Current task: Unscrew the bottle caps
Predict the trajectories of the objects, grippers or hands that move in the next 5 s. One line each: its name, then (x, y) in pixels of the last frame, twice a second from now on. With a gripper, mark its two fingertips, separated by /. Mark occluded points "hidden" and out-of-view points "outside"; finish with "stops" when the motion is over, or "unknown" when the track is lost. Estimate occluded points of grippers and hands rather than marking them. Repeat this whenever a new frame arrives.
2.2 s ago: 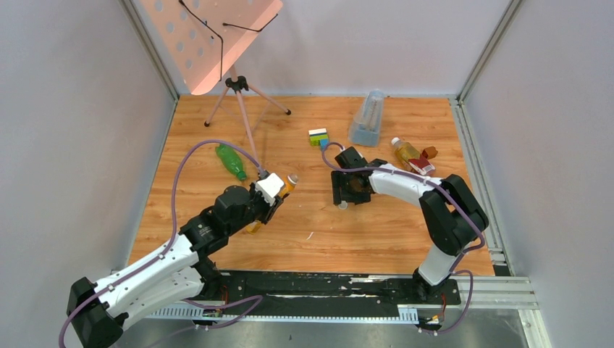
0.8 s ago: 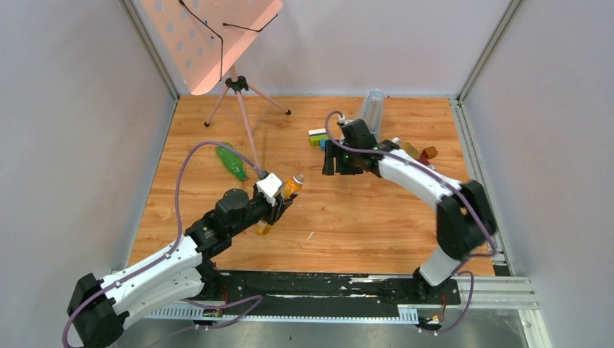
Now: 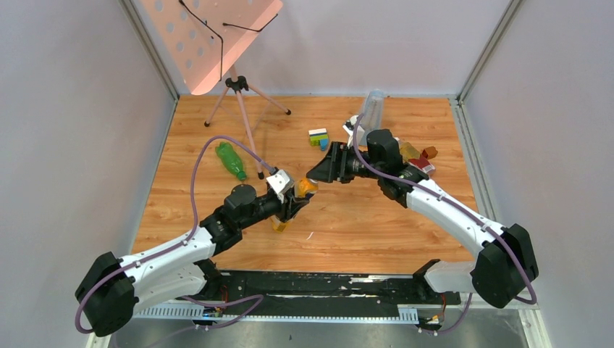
orange drink bottle: (294, 205) (296, 206) (326, 181) (349, 162) (350, 158) stops
robot's left gripper: (303, 193)/(308, 200) (303, 193)/(311, 202) (292, 182)/(311, 200) (276, 181)/(299, 194) (266, 181)/(290, 191) (259, 183)/(285, 191) (256, 185)/(282, 193) stops
robot's right gripper: (307, 174)/(318, 174) (308, 178)/(312, 177) (322, 167)/(329, 166) (354, 139)/(364, 139) (351, 136)/(360, 135) (348, 136)/(357, 135) (344, 137)/(358, 136) (342, 138)/(357, 137) (339, 140)/(358, 138) (337, 138)/(360, 135) (338, 137)/(365, 134)

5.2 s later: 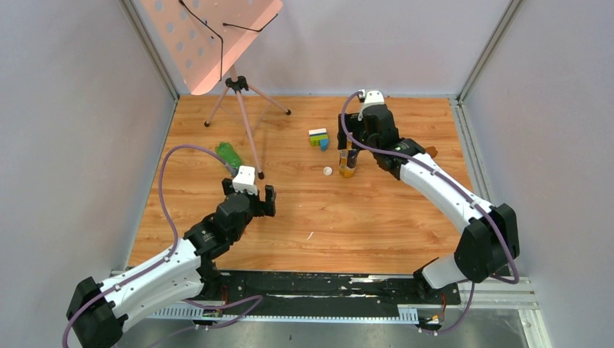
green plastic bottle: (232, 161) (232, 161) (232, 161) (233, 164) (234, 173) (239, 179) (263, 189) (280, 188) (280, 183) (282, 180) (287, 184)
robot's left gripper: (247, 187)/(273, 191) (218, 185)/(242, 175) (209, 167)/(228, 151) (214, 162)/(231, 147) (222, 171)/(231, 162) (230, 171)/(237, 164) (261, 181)/(267, 175) (276, 177)/(282, 172) (275, 170)/(281, 167) (277, 169)/(283, 167) (271, 172)/(285, 172)
robot's right gripper: (339, 136)/(367, 133) (341, 134)/(367, 129) (350, 149)/(373, 143) (346, 158)/(369, 152) (342, 166)/(362, 160) (333, 187)/(347, 179) (300, 200)/(313, 194) (285, 206)/(300, 203) (283, 205)/(296, 203) (281, 207)/(287, 206) (287, 206)/(293, 204)

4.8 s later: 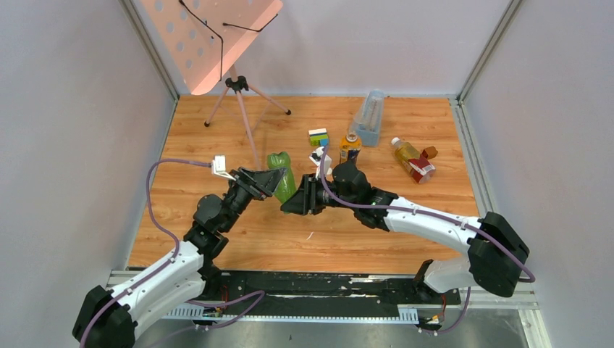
green plastic bottle: (282, 180) (296, 191) (302, 205) (304, 210) (304, 203) (300, 193) (296, 186) (296, 182) (300, 183) (309, 191) (312, 191)
robot's left gripper: (275, 169)/(285, 167) (265, 167)/(287, 177) (288, 184)/(300, 206) (299, 207)/(302, 222) (300, 199)/(305, 215) (289, 186)/(298, 202) (288, 177)/(297, 194) (291, 176)/(300, 193) (293, 178)/(303, 198) (299, 182)/(312, 202) (307, 193)/(316, 208)
robot's right gripper: (282, 207)/(288, 205) (304, 210)/(309, 205) (320, 228)/(322, 218) (323, 227)/(324, 217) (323, 222)/(325, 209) (329, 195)/(350, 178) (330, 170)/(337, 180) (324, 167)/(325, 177) (326, 169)/(327, 173) (327, 175)/(332, 177) (328, 176)/(332, 177)

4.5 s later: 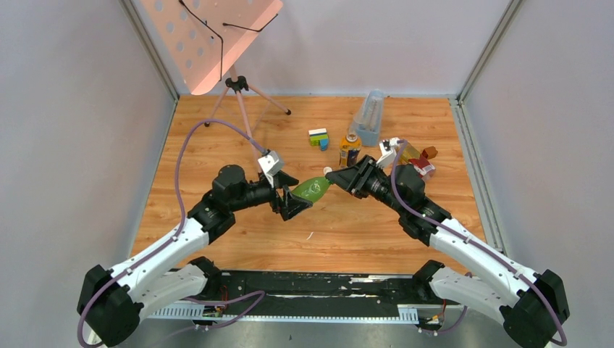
green plastic bottle: (309, 191) (311, 191) (313, 194) (316, 202) (317, 205) (318, 205) (318, 204) (320, 204) (320, 205) (318, 209) (317, 212)
robot's left gripper: (299, 183)/(312, 203) (307, 193)/(316, 208) (307, 197)/(315, 211) (304, 202)/(310, 219) (308, 205)/(312, 223) (309, 205)/(313, 223) (313, 199)/(319, 220) (314, 202)/(319, 219) (308, 201)/(313, 220) (309, 201)/(313, 220) (308, 206)/(312, 225)
robot's right gripper: (327, 175)/(332, 177) (328, 176)/(332, 177) (327, 180)/(333, 182) (340, 193)/(350, 193) (339, 201)/(344, 201) (338, 201)/(340, 201) (337, 200)/(339, 201) (337, 200)/(340, 200) (337, 201)/(343, 202) (334, 200)/(337, 200) (333, 206)/(335, 205)

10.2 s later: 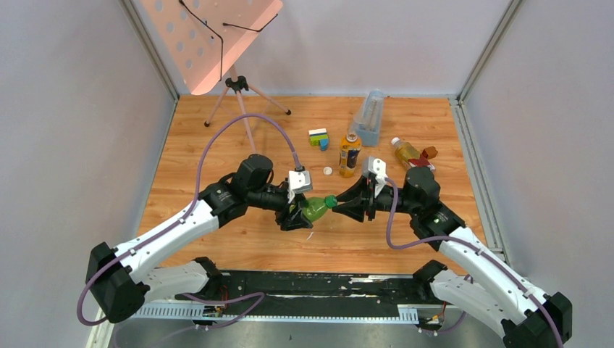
green plastic bottle: (315, 208) (302, 206) (297, 204) (299, 204) (302, 205) (303, 205) (304, 207) (304, 205) (306, 199) (307, 193) (307, 190)
robot's left gripper: (310, 208)/(312, 227) (295, 205)/(301, 223) (289, 198)/(297, 216) (292, 199)/(300, 217) (296, 199)/(303, 217) (296, 199)/(303, 218) (300, 206)/(305, 224) (297, 204)/(304, 222) (302, 195)/(313, 209) stops
robot's right gripper: (332, 207)/(334, 198) (339, 196)/(351, 183) (333, 188)/(345, 186) (320, 188)/(332, 188) (317, 195)/(323, 196) (317, 197)/(321, 197) (320, 205)/(322, 199) (318, 193)/(325, 188) (310, 180)/(321, 180) (309, 168)/(320, 170) (309, 167)/(316, 169)

